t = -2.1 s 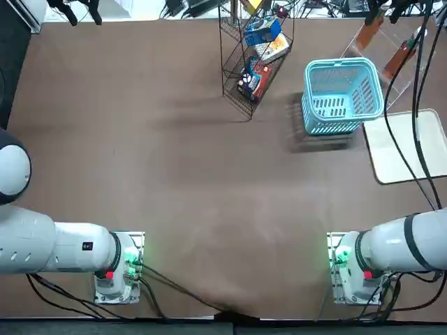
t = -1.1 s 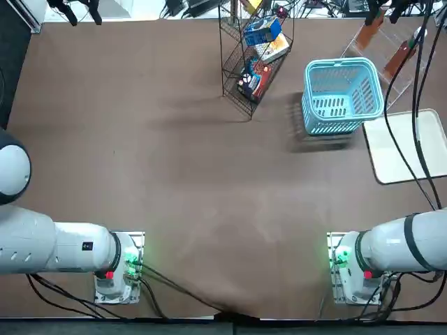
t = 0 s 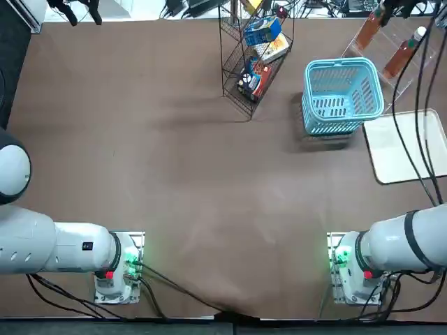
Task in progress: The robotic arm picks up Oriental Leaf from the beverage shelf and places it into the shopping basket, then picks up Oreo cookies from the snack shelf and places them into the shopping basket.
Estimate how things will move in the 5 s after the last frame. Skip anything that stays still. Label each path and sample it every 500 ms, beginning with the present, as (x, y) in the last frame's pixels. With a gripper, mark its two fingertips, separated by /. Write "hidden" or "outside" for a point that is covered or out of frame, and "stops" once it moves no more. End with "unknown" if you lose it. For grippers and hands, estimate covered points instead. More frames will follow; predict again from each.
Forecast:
right gripper: (383, 25)/(405, 17) (405, 16)/(423, 8) (425, 17)/(438, 11) (419, 25)/(430, 17) (413, 32)/(422, 22) (406, 39)/(413, 28) (402, 46)/(409, 34) (400, 49)/(407, 36) (402, 49)/(408, 37) stops

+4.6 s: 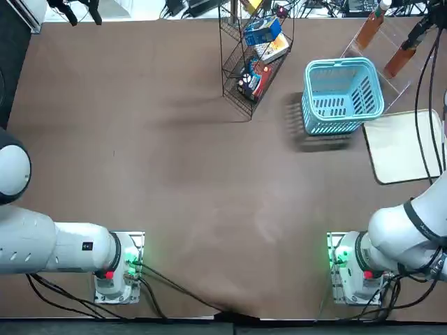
amber tea bottle with white cap: (403, 55) (403, 56) (404, 54) (408, 47) (412, 41) (410, 38) (390, 41) (376, 50) (364, 66) (353, 88) (350, 94)
right gripper: (403, 49)/(409, 38) (404, 50)/(409, 40) (404, 49)/(410, 38) (410, 40)/(416, 30) (414, 33)/(420, 23) (412, 27)/(420, 18) (391, 29)/(398, 22) (376, 38)/(383, 31) (362, 58)/(371, 51) (352, 80)/(360, 73) (349, 85)/(359, 80)

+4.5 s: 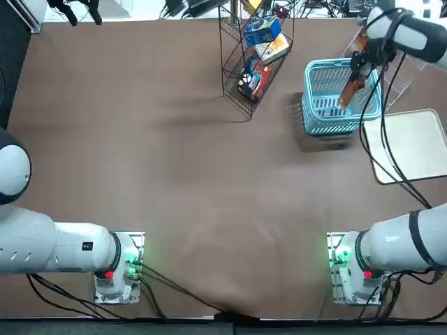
amber tea bottle with white cap: (353, 88) (350, 94) (346, 99) stops
right gripper: (352, 80)/(360, 73) (349, 85)/(359, 80) (346, 91)/(358, 87) (354, 71)/(370, 67) (362, 51)/(383, 47) (362, 36)/(385, 32) (344, 31)/(366, 25) (333, 29)/(353, 23) (322, 24)/(340, 18) (311, 20)/(325, 13) (300, 28)/(311, 21)

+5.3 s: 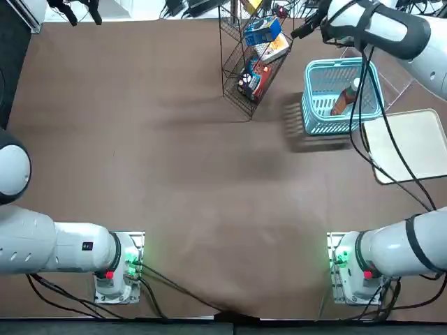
right gripper: (292, 36)/(301, 29) (289, 43)/(301, 29) (288, 47)/(299, 32) (287, 50)/(297, 35) (283, 48)/(294, 34) (278, 44)/(289, 30) (272, 40)/(283, 25) (269, 37)/(279, 22) (266, 36)/(277, 22) (264, 37)/(275, 22) (264, 36)/(273, 24)

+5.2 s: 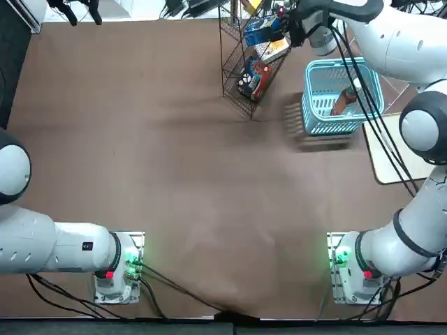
blue Oreo cookie box: (263, 31) (263, 29) (262, 27) (261, 22) (263, 15) (265, 12) (279, 13) (299, 17) (326, 26) (349, 35) (350, 45)
right gripper: (265, 36)/(272, 26) (265, 33)/(271, 24) (264, 31)/(270, 21) (263, 26)/(270, 16) (265, 18)/(271, 8) (267, 14)/(274, 4) (281, 15)/(287, 6) (302, 18)/(308, 8) (329, 23)/(335, 17) (351, 27)/(359, 25) (349, 33)/(359, 35)

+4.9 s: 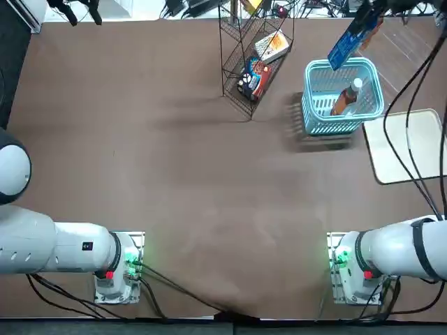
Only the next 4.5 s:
blue Oreo cookie box: (350, 43) (349, 52) (347, 61) (334, 70) (325, 83) (322, 93) stops
right gripper: (350, 32)/(360, 33) (346, 40)/(357, 42) (342, 48)/(354, 51) (330, 60)/(341, 62) (321, 73)/(332, 75) (318, 84)/(329, 85) (312, 84)/(333, 85) (321, 65)/(343, 64) (334, 42)/(358, 40) (355, 28)/(380, 26)

